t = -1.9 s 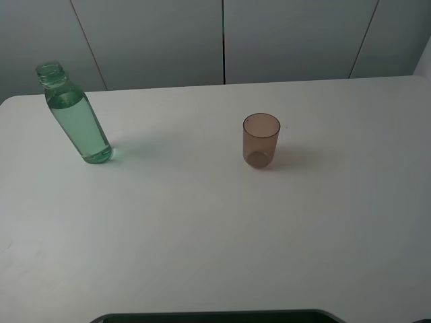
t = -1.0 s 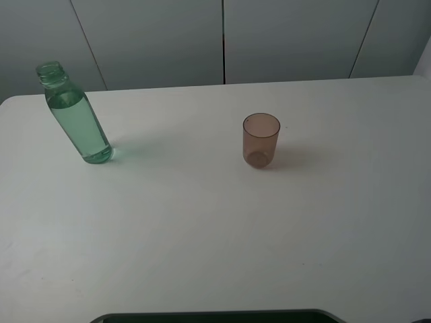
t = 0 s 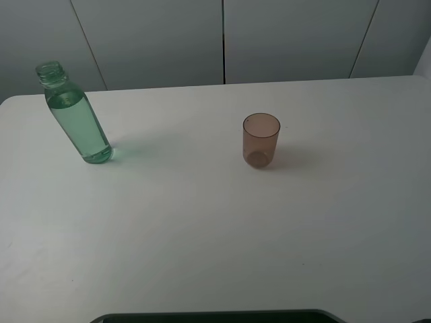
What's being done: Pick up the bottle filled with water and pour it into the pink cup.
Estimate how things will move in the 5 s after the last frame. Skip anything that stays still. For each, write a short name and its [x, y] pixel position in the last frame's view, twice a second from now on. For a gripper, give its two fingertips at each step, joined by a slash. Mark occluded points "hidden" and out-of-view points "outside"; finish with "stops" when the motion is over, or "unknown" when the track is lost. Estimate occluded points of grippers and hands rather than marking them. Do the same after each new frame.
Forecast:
green transparent water bottle: [76, 116] [76, 116] [76, 116] [76, 116] [76, 116] [76, 116] [76, 116] [76, 116] [78, 115] [81, 115] [86, 105]
black robot gripper: outside [16, 71]/[0, 62] [48, 94]/[3, 83] [58, 100]/[13, 88] [67, 106]/[24, 93] [78, 107]/[36, 92] [90, 105]/[50, 90] [101, 107]/[61, 91] [104, 106]/[70, 93] [105, 106]/[74, 95] [110, 96]/[78, 84]

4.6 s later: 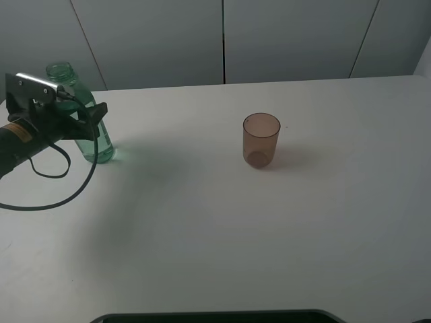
green transparent water bottle: [82, 115] [88, 100] [94, 86] [108, 70] [149, 61] [178, 70] [193, 81] [197, 87] [202, 89] [210, 91] [220, 90]
black robot gripper: [106, 106]/[75, 95] [111, 92]/[80, 80] [117, 77]/[85, 66] [131, 64]/[100, 51] [175, 63]/[149, 46] [204, 77]/[184, 54] [217, 92]/[202, 65] [216, 99]/[207, 70] [221, 101]/[213, 72] [229, 105]/[224, 75] [236, 105]/[235, 76]

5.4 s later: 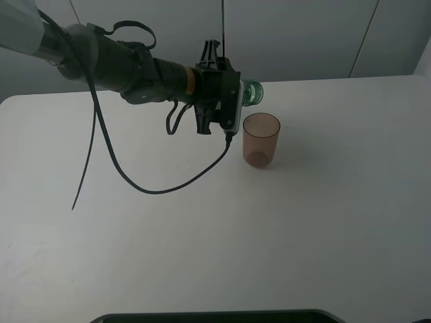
green transparent water bottle: [220, 88] [217, 88] [217, 80] [220, 80] [220, 80] [220, 81] [219, 81] [219, 79] stops
black robot gripper: [234, 103]/[236, 74] [230, 104]/[236, 75] [231, 97]/[237, 69] [232, 98]/[239, 70] [231, 98]/[240, 71] [230, 98]/[240, 71] [229, 98]/[240, 72] [229, 96]/[240, 70] stops

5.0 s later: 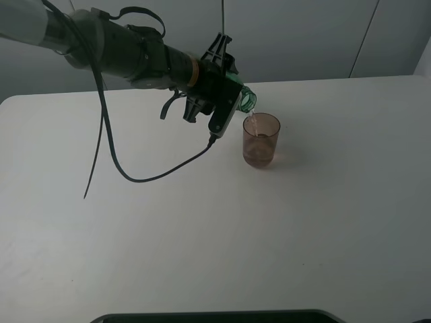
green transparent water bottle: [219, 77] [219, 75] [219, 75] [219, 75] [219, 75] [220, 75] [221, 74] [225, 72] [213, 24] [199, 2] [186, 16]
black robot gripper: [228, 94]/[240, 69] [228, 93]/[240, 68] [227, 93]/[240, 68] [227, 93]/[240, 68] [227, 93]/[241, 68] [228, 92]/[241, 68] [229, 92]/[243, 67] [242, 84]/[243, 56] [242, 19]/[221, 12] [227, 0]/[191, 0] [212, 13]/[173, 10]

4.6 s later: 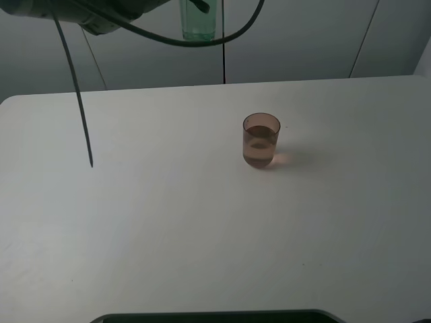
green transparent water bottle: [197, 0] [183, 20] [170, 40] [169, 61] [171, 83] [170, 88] stops
black robot gripper: [224, 0]/[185, 0] [209, 16]/[170, 13] [194, 32]/[156, 26] [193, 52]/[156, 46] [194, 75]/[158, 69] [192, 75]/[155, 70] [191, 62]/[149, 55] [190, 48]/[143, 41] [189, 39]/[139, 31] outside [52, 7]/[4, 17]

